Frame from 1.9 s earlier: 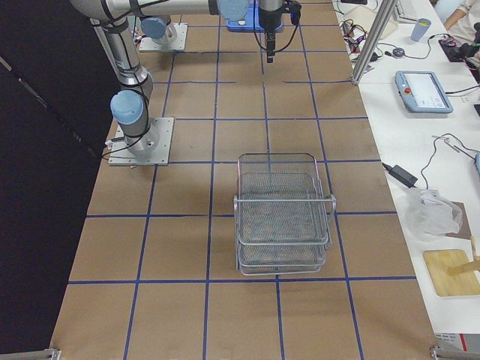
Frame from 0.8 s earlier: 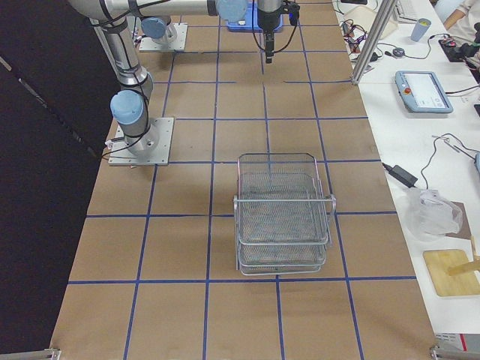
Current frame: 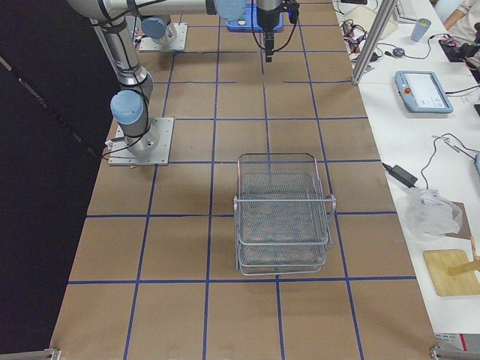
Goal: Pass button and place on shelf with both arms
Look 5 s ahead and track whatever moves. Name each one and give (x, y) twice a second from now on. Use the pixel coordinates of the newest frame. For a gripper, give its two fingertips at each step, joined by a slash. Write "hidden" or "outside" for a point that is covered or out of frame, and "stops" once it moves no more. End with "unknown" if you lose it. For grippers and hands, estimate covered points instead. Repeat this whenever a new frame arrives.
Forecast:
robot's left gripper: outside outside outside outside outside (257, 1)/(271, 1) (256, 7)/(270, 7) (255, 11)/(269, 11) (253, 15)/(267, 15) (255, 17)/(264, 17) (255, 17)/(261, 17)

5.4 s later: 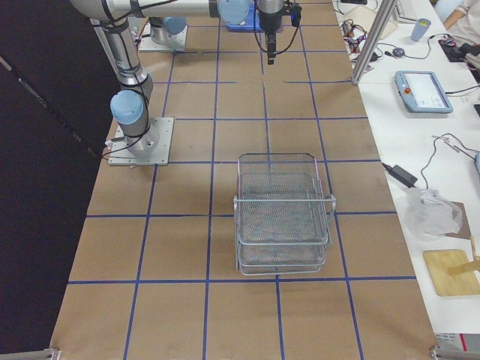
robot's left gripper: (256, 10)/(262, 11) (265, 1)/(272, 2) (266, 8)/(273, 10) (260, 20)/(268, 21) (259, 27)/(267, 29) (258, 29)/(267, 30) (257, 26)/(266, 27) stops
robot's right gripper: (270, 49)/(271, 64) (271, 49)/(272, 64) (271, 47)/(273, 62) (268, 39)/(272, 55) (258, 27)/(273, 40) (253, 26)/(274, 32) (253, 33)/(275, 36) (253, 33)/(275, 37) (248, 33)/(269, 38) stops

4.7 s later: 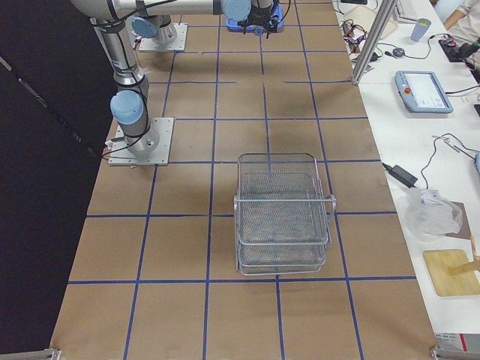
red-capped push button with blue base: (258, 29) (258, 29) (258, 29) (257, 27) (258, 28) (260, 30) (262, 32) (264, 66) (268, 108) (279, 156) (275, 166)
robot's left gripper: (254, 26)/(262, 27) (254, 25)/(262, 27) (253, 25)/(262, 26) (253, 24)/(262, 25) (253, 23)/(262, 24) (249, 17)/(269, 19) (259, 6)/(277, 8) outside outside outside outside
robot's right gripper: (246, 33)/(267, 37) (248, 32)/(266, 36) (248, 29)/(266, 33) (251, 31)/(261, 33) (252, 30)/(262, 32) (253, 30)/(262, 32) (256, 35)/(265, 37) (260, 59)/(271, 60) (261, 121)/(272, 122) (273, 161)/(284, 162) (273, 172)/(284, 173)

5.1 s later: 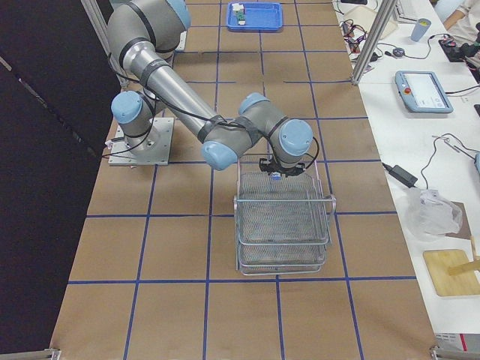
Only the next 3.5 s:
robot's right gripper: (271, 173)/(284, 174) (264, 155)/(290, 161) (268, 90)/(291, 99) (264, 40)/(282, 52) (264, 42)/(273, 57) (264, 48)/(269, 63) stops

